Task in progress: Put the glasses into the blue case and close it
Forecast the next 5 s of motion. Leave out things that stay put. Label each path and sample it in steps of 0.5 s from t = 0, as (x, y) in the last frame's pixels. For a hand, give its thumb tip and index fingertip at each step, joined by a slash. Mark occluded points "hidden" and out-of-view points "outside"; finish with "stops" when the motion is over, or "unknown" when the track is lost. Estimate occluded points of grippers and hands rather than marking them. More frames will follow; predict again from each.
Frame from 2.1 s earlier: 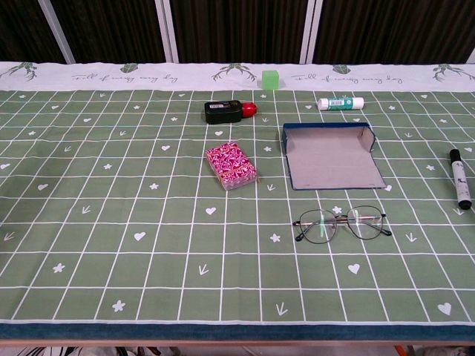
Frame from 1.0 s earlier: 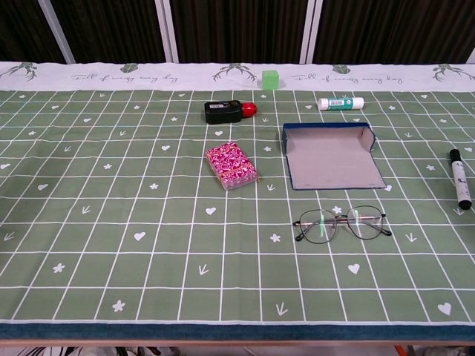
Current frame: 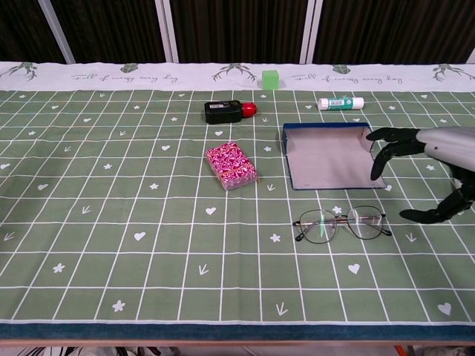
black-framed glasses: (342, 224) (342, 224) (342, 224) (342, 224) (342, 224) (342, 222) (342, 223) (340, 223) (337, 207) (352, 164) (365, 133)
five-fingered robot hand: (400, 214)/(373, 179) (365, 211)/(351, 187) (350, 220)/(338, 196) (341, 220)/(334, 201) (341, 223)/(338, 208) (342, 220)/(342, 211) (340, 221)/(342, 214) (337, 220)/(340, 214) (335, 204)/(338, 199) (347, 160)/(350, 155) (360, 129)/(363, 124)

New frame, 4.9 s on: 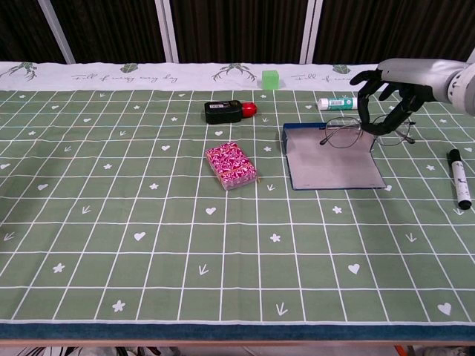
black-framed glasses: (367, 131) (356, 141) (346, 146) (337, 145) (330, 142) (331, 146) (335, 151) stops
five-fingered robot hand: (362, 127)/(365, 122) (352, 137)/(355, 133) (341, 141)/(345, 137) (333, 140)/(336, 137) (327, 139)/(330, 135) (328, 142)/(331, 139) (333, 145)/(334, 143) (335, 138)/(329, 134) (343, 133)/(327, 111) (360, 144)/(335, 102) (368, 166)/(341, 127)

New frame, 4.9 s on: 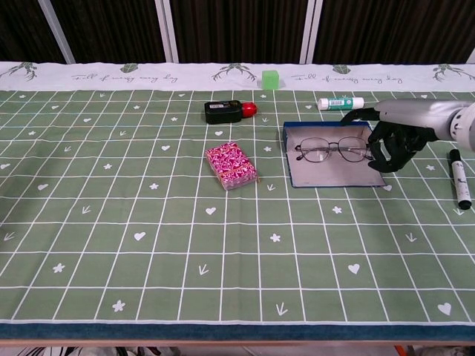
black-framed glasses: (335, 150) (335, 150) (335, 150) (335, 150) (335, 149) (336, 147) (337, 142) (337, 138) stops
five-fingered robot hand: (368, 164)/(341, 123) (366, 174)/(340, 142) (360, 177)/(335, 147) (359, 176)/(335, 148) (358, 175)/(334, 148) (357, 167)/(335, 145) (354, 161)/(335, 142) (353, 157)/(335, 139) (350, 154)/(333, 136) (350, 151)/(334, 135) (359, 155)/(339, 128)

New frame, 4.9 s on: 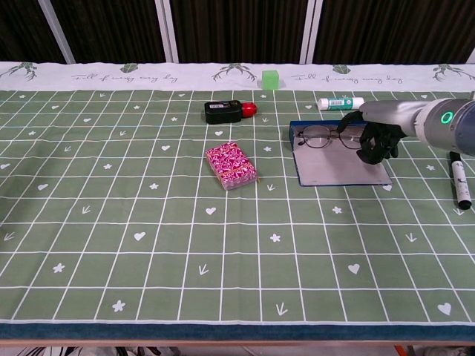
blue glasses case: (338, 153) (338, 153) (338, 153) (338, 153) (338, 153) (338, 153) (338, 153) (338, 153) (338, 153) (337, 151) (334, 143)
five-fingered robot hand: (357, 152)/(338, 132) (367, 169)/(341, 112) (370, 183)/(345, 113) (362, 191)/(336, 122) (357, 191)/(330, 127) (352, 191)/(326, 130) (350, 191)/(324, 131) (347, 188)/(326, 130) (348, 188)/(328, 132) (346, 184)/(328, 133) (341, 171)/(326, 128)

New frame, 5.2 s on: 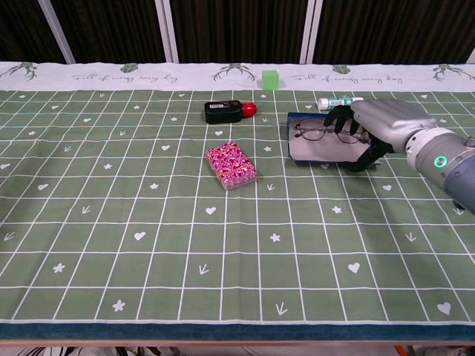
black-framed glasses: (331, 131) (330, 127) (330, 126) (330, 126) (329, 126) (328, 126) (322, 135) (323, 143) (325, 146) hidden hidden
five-fingered robot hand: (339, 165)/(326, 125) (339, 146)/(326, 110) (340, 143)/(330, 118) (342, 149)/(333, 132) (341, 148)/(333, 135) (339, 150)/(334, 138) (336, 151)/(332, 139) (346, 140)/(345, 133) (342, 136)/(341, 130) (339, 131)/(337, 122) (336, 128)/(334, 119)

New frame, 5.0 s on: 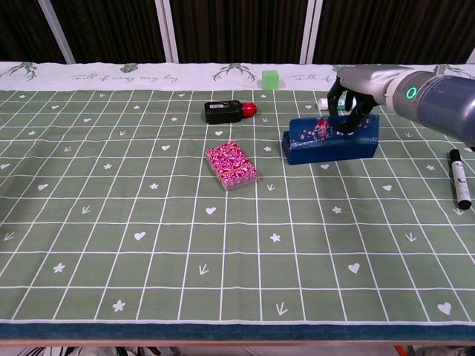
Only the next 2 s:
five-fingered robot hand: (336, 128)/(334, 119) (333, 127)/(321, 109) (339, 129)/(325, 93) (392, 108)/(377, 41) outside

